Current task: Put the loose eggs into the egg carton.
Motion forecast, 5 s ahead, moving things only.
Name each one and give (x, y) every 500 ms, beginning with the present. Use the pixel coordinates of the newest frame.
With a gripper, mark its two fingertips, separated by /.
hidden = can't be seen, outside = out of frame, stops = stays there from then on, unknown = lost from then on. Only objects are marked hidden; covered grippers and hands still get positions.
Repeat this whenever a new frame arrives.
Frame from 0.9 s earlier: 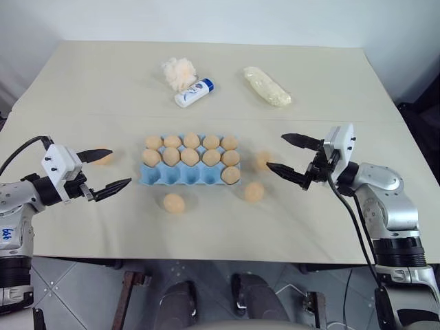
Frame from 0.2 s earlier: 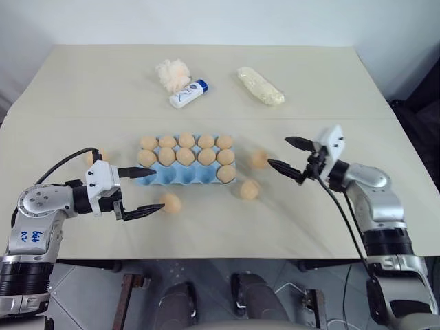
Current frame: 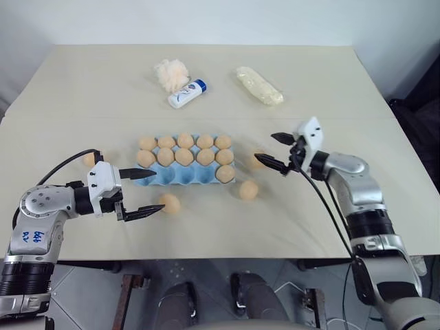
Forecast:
brown egg: (258, 159) (262, 155) (219, 151) (215, 159) (211, 168) (211, 173) stops
brown egg: (248, 190) (249, 190) (250, 190) (251, 190) (252, 190) (254, 191) (253, 191) (228, 174) (194, 172) (188, 174) (190, 173)
brown egg: (95, 159) (97, 158) (97, 157) (99, 156) (100, 155) (103, 154) (103, 154) (100, 156) (100, 156) (100, 156) (103, 154)
left gripper: (157, 173)/(166, 206) (152, 175)/(162, 206) (135, 175)/(148, 204) (150, 174)/(161, 204) (164, 173)/(173, 204) (168, 172)/(177, 203) (155, 172)/(167, 201) (124, 177)/(142, 202) (119, 181)/(138, 206) (124, 188)/(140, 212) (145, 191)/(160, 217)
right gripper: (270, 135)/(254, 155) (258, 146)/(248, 157) (210, 142)/(206, 157) (241, 154)/(234, 175) (272, 167)/(263, 192) (273, 175)/(264, 201) (253, 179)/(247, 200) (228, 162)/(218, 185) (199, 156)/(190, 182) (237, 160)/(230, 191) (252, 163)/(247, 196)

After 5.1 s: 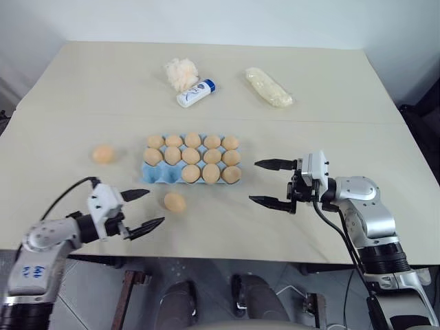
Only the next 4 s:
brown egg: (175, 202) (175, 203) (170, 179) (173, 171) (172, 172) (174, 171) (172, 172) (174, 171) (175, 170)
brown egg: (104, 154) (104, 154) (109, 152) (109, 152) (107, 155) (108, 153) (105, 154) (105, 151) (122, 154)
left gripper: (151, 191)/(165, 218) (177, 190)/(192, 208) (179, 166)/(193, 181) (176, 150)/(195, 173) (115, 145)/(144, 166) (56, 191)/(89, 193) (76, 129)/(108, 137) (99, 140)/(118, 145) (126, 144)/(138, 153)
right gripper: (254, 164)/(249, 197) (253, 166)/(247, 199) (249, 168)/(242, 202) (246, 167)/(238, 200) (243, 169)/(236, 203) (239, 165)/(231, 199) (243, 162)/(234, 196) (242, 159)/(233, 192) (242, 159)/(232, 192)

